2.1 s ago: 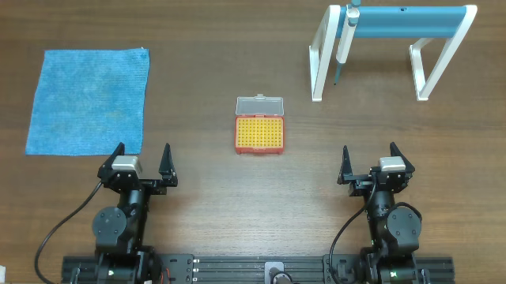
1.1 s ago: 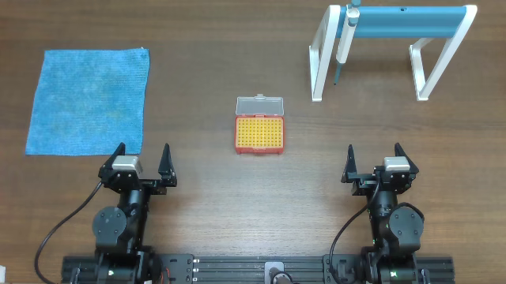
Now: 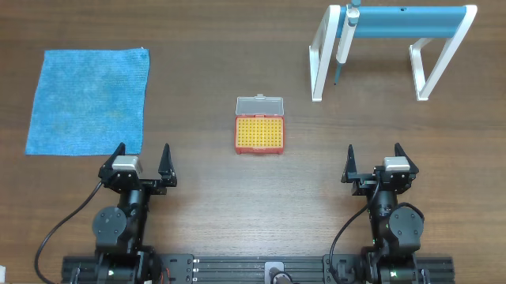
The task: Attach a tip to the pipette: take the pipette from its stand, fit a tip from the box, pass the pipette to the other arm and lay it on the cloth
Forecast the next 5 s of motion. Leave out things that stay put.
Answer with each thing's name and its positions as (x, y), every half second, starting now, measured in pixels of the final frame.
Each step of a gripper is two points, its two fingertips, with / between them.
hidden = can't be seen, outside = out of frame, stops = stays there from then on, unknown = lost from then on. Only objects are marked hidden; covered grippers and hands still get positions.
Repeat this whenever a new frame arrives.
right gripper: (350, 144)/(397, 143) (350, 144)/(397, 143) (350, 144)/(397, 143) (348, 114)/(395, 112) (346, 84)/(392, 81) (339, 58)/(384, 55) (337, 54)/(382, 52) (337, 49)/(381, 47) (336, 45)/(379, 44) stops

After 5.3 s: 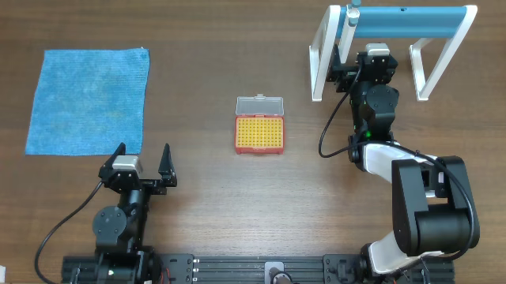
white and blue pipette: (347, 38) (347, 38) (360, 38) (354, 54) (303, 90) (248, 115) (245, 99) (243, 102) (247, 100) (246, 103) (245, 104)
right gripper: (335, 44)/(379, 43) (335, 43)/(379, 42) (349, 42)/(365, 42) (341, 59)/(358, 59) (291, 97)/(309, 94) (240, 123)/(255, 115) (236, 104)/(251, 95) (235, 107)/(249, 99) (240, 106)/(254, 98) (238, 110)/(252, 101) (238, 112)/(251, 102)

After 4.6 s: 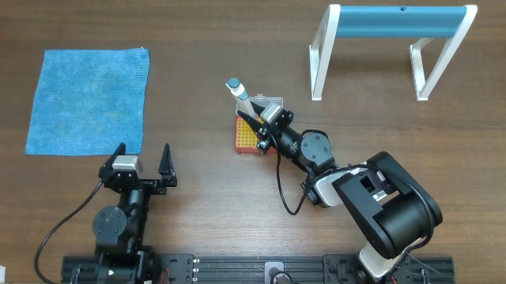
white and blue pipette: (245, 103) (245, 104) (244, 104) (244, 105) (246, 106) (248, 105) (250, 98) (250, 95) (235, 97) (236, 100) (240, 105)
yellow pipette tip: hidden hidden hidden hidden hidden hidden hidden hidden (259, 152) (257, 157) (250, 175)
left gripper: (123, 143)/(167, 143) (123, 143)/(167, 143) (123, 143)/(167, 143) (123, 143)/(167, 143) (123, 143)/(167, 143) (123, 143)/(167, 143) (123, 143)/(167, 143) (123, 143)/(167, 143) (123, 143)/(167, 143) (129, 143)/(167, 142) (162, 143)/(167, 141)
right gripper: (238, 111)/(251, 102) (237, 112)/(251, 102) (237, 112)/(251, 103) (237, 113)/(251, 103) (238, 114)/(252, 104) (240, 112)/(254, 103) (240, 104)/(257, 95) (238, 101)/(257, 93) (228, 113)/(242, 99) (228, 116)/(241, 102) (230, 119)/(240, 112)

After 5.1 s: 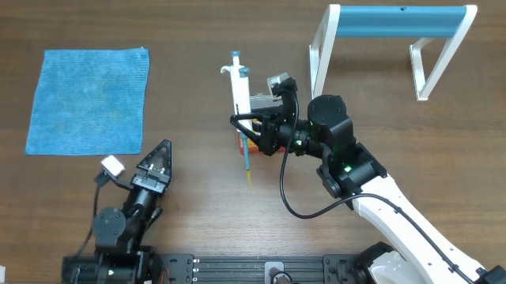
white and blue pipette: (241, 106) (234, 118) (230, 129) (229, 132) (231, 132) (232, 132) (229, 129) (217, 125) (144, 100) (92, 83) (86, 90)
yellow pipette tip: (249, 179) (248, 195) (252, 207) (253, 209) (253, 208) (254, 206) (254, 200) (248, 188) (169, 169) (115, 147) hidden
left gripper: (168, 144)/(167, 140) (186, 145)/(178, 141) (209, 127)/(209, 126) (219, 115)/(222, 123) (225, 113)/(227, 116) (231, 112)/(232, 109) (228, 110)/(229, 106) (215, 107)/(215, 104) (141, 80)/(145, 80) (86, 68)/(96, 65) (83, 75)/(95, 75)
right gripper: (231, 119)/(240, 114) (225, 132)/(234, 129) (222, 144)/(229, 143) (221, 147)/(229, 145) (221, 150)/(229, 143) (220, 152)/(230, 142) (259, 139)/(267, 145) (311, 121)/(318, 125) (338, 119)/(344, 129) (328, 135)/(340, 147) (308, 147)/(335, 164)

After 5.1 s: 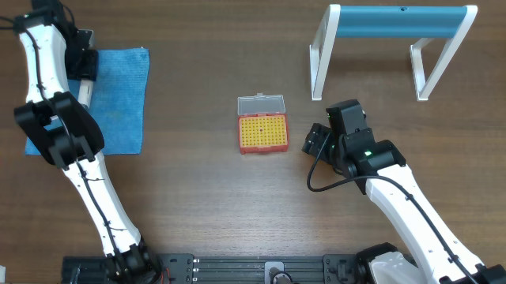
left gripper: (82, 77)/(95, 77) (84, 75)/(98, 76) (84, 79)/(101, 80) (72, 77)/(105, 77) (63, 36)/(95, 35) (119, 158)/(144, 155) (119, 172)/(149, 169) (115, 176)/(151, 172) (115, 171)/(156, 168) (127, 133)/(171, 138) (132, 126)/(181, 141)
right gripper: (304, 149)/(334, 167) (301, 140)/(332, 163) (301, 139)/(332, 163) (305, 137)/(337, 156) (327, 134)/(368, 130) (356, 168)/(403, 163) (353, 179)/(395, 175) stops

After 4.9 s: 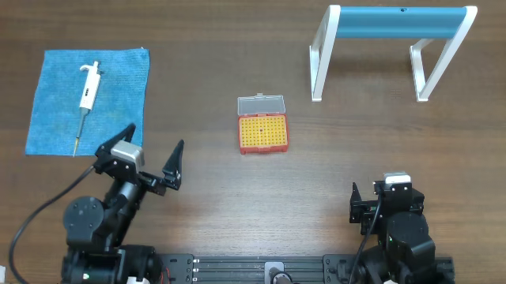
left gripper: (134, 124)/(183, 140) (127, 136)/(175, 145) (123, 142)/(170, 146) (120, 142)/(166, 144) stops
right gripper: (353, 182)/(395, 178) (353, 182)/(395, 178) (353, 182)/(395, 178) (353, 182)/(395, 178) (359, 176)/(401, 174) (386, 148)/(432, 154) (398, 132)/(446, 143) (388, 136)/(433, 145) (377, 140)/(420, 147) (373, 141)/(415, 148) (373, 141)/(415, 148)

